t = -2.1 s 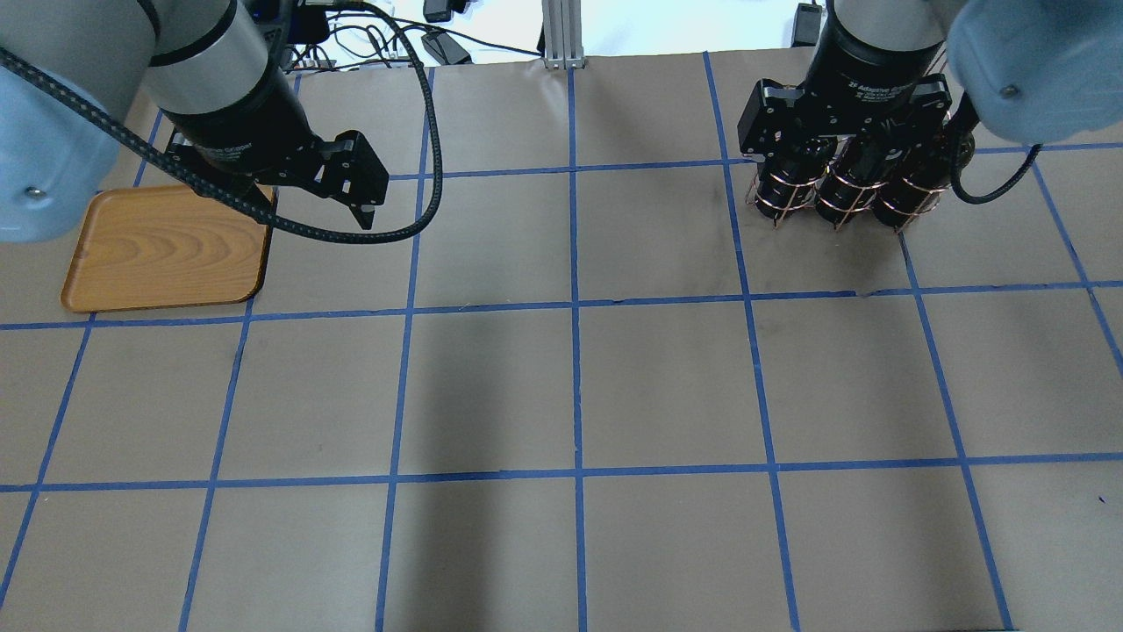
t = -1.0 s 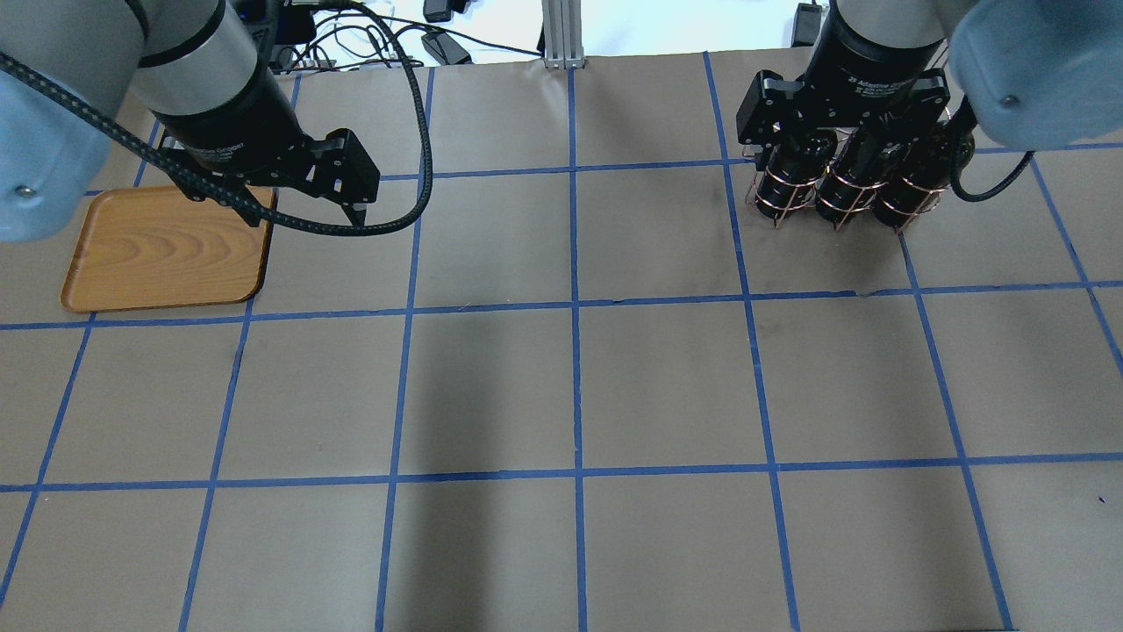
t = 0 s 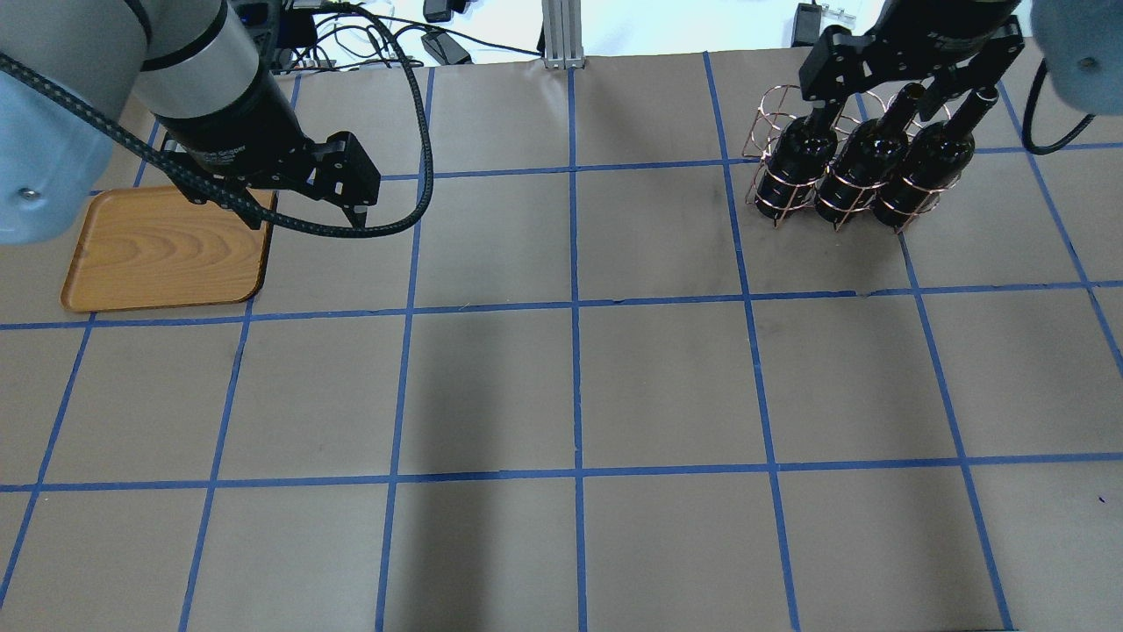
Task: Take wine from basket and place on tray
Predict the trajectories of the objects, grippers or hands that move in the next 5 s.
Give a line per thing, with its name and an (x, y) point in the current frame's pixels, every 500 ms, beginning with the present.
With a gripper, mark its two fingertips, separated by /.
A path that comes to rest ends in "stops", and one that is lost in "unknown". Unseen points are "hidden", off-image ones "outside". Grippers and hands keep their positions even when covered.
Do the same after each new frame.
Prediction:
dark wine bottle: (865, 163) (865, 163) (865, 163) (865, 163) (865, 163) (868, 160) (873, 152) (901, 128) (853, 140) (765, 169) (690, 195)
robot's left gripper: (261, 220)/(357, 221) (262, 220)/(357, 221) (263, 223)/(358, 223) (264, 224)/(359, 225) (264, 224)/(359, 225) (264, 224)/(359, 225) (263, 224)/(359, 225) (262, 225)/(358, 225) (259, 223)/(355, 225) (230, 218)/(328, 217) (213, 218)/(312, 215)
robot's right gripper: (821, 117)/(919, 114) (907, 91)/(990, 84) (892, 100)/(961, 95) (882, 108)/(943, 104) (882, 114)/(939, 110) (894, 119)/(920, 117) (901, 111)/(927, 109) (936, 72)/(965, 69) (965, 61)/(1000, 56) (828, 90)/(863, 89) (672, 159)/(705, 163)

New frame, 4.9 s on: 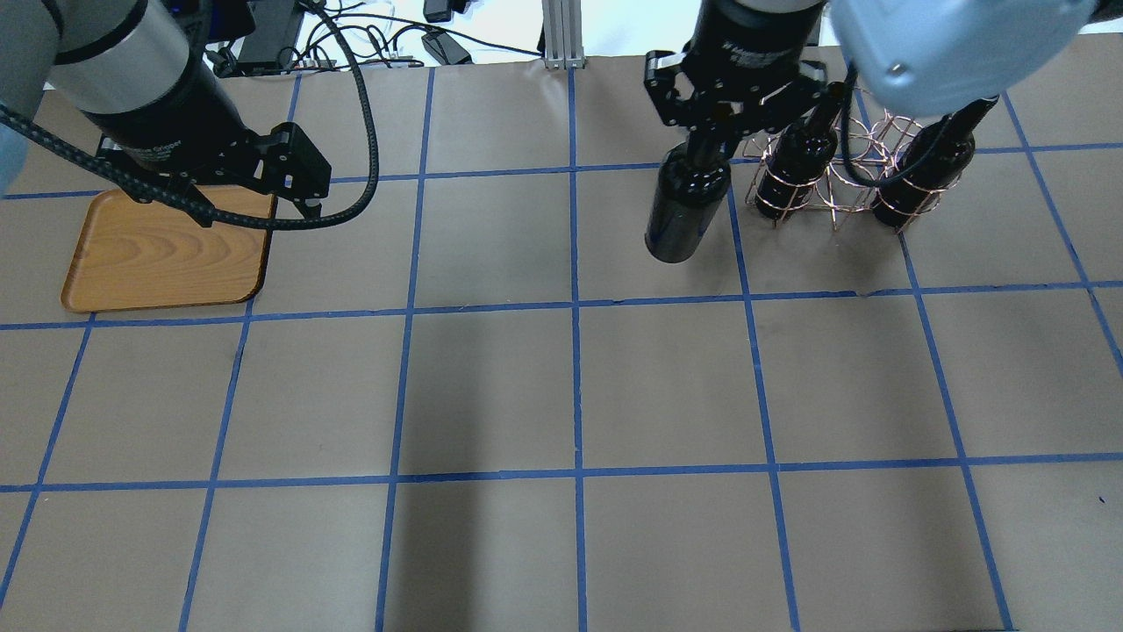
dark wine bottle: (690, 195) hidden hidden hidden (460, 360) stops
robot's left gripper: (214, 218)/(312, 214) (209, 215)/(308, 213) (208, 216)/(307, 213) (208, 216)/(307, 214) (209, 216)/(307, 215) (208, 218)/(307, 216) (208, 219)/(307, 217) (252, 239)/(346, 233) (342, 275)/(432, 269) (388, 305)/(472, 303) (395, 318)/(477, 317)
robot's right gripper: (695, 147)/(728, 150) (578, 236)/(608, 242) (496, 290)/(524, 296) (464, 327)/(491, 333) (451, 339)/(478, 346) (425, 327)/(488, 342) (450, 281)/(536, 297) (591, 189)/(681, 191) (724, 136)/(816, 134) (776, 132)/(871, 124) (777, 141)/(872, 131)

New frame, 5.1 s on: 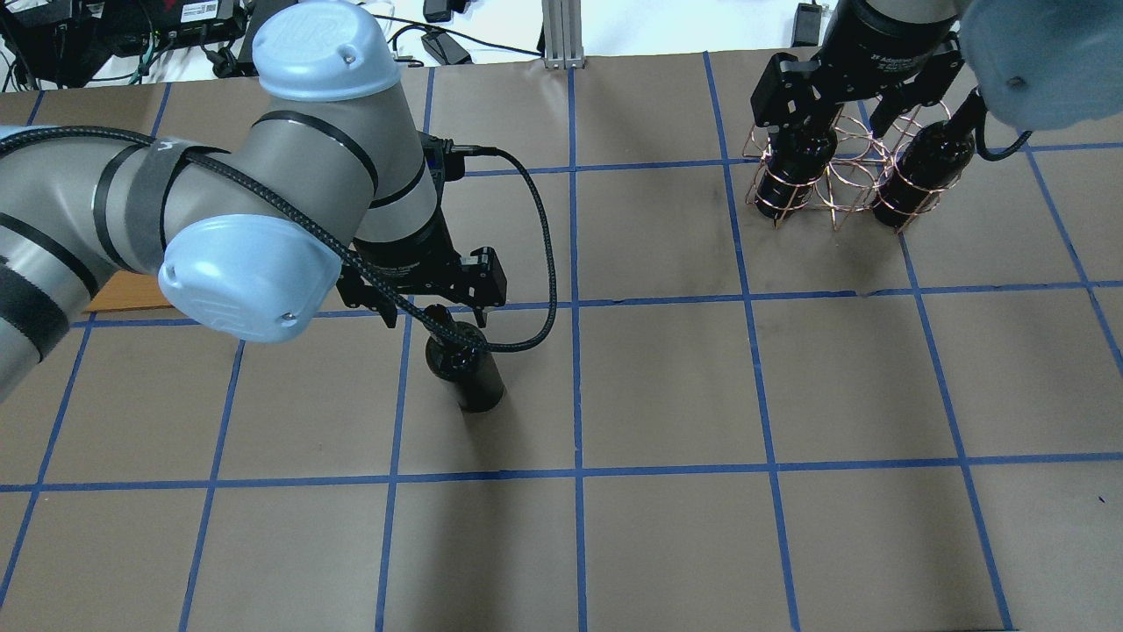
dark wine bottle: (461, 362) (461, 362) (461, 362) (457, 355) (427, 320) (316, 275) (202, 238) (159, 205) (118, 198) (103, 202) (108, 206)
robot's left gripper: (395, 319)/(477, 318) (401, 321)/(473, 321) (417, 323)/(459, 323) (422, 322)/(451, 323) (383, 280)/(414, 282) (239, 218)/(271, 219) (104, 181)/(134, 181) (52, 142)/(80, 142) (24, 131)/(52, 131) (8, 148)/(34, 147) (15, 152)/(40, 151)

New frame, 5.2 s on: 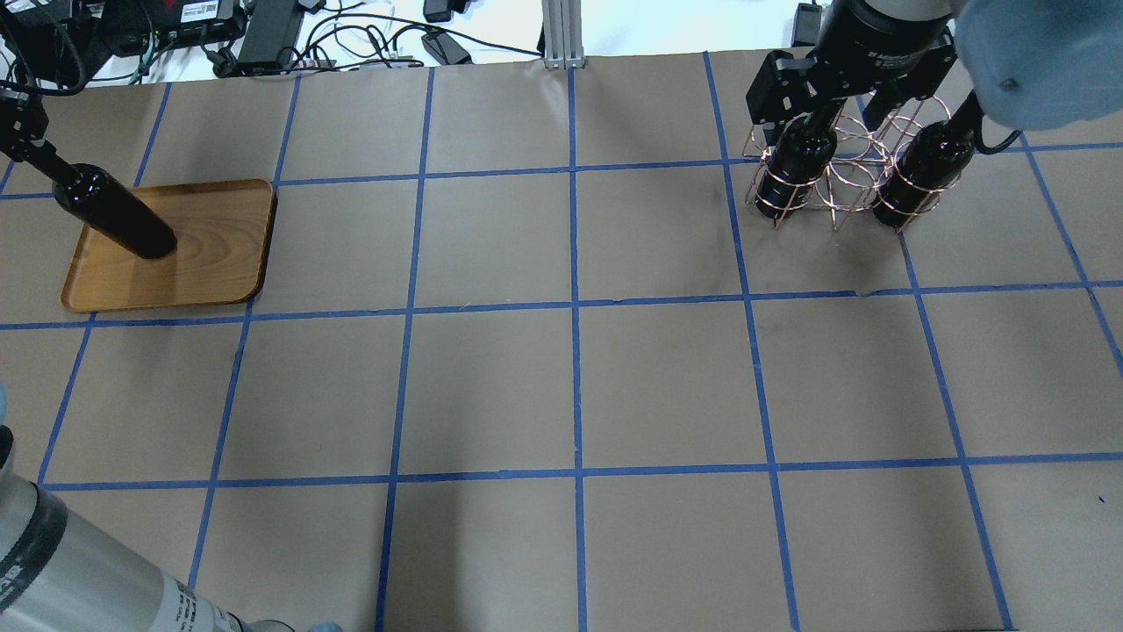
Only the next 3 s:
robot's left gripper: (15, 152)/(41, 152) outside/(55, 146) outside/(52, 140) (66, 135)/(148, 136) (199, 149)/(286, 148) (235, 169)/(326, 169) (231, 185)/(323, 185)

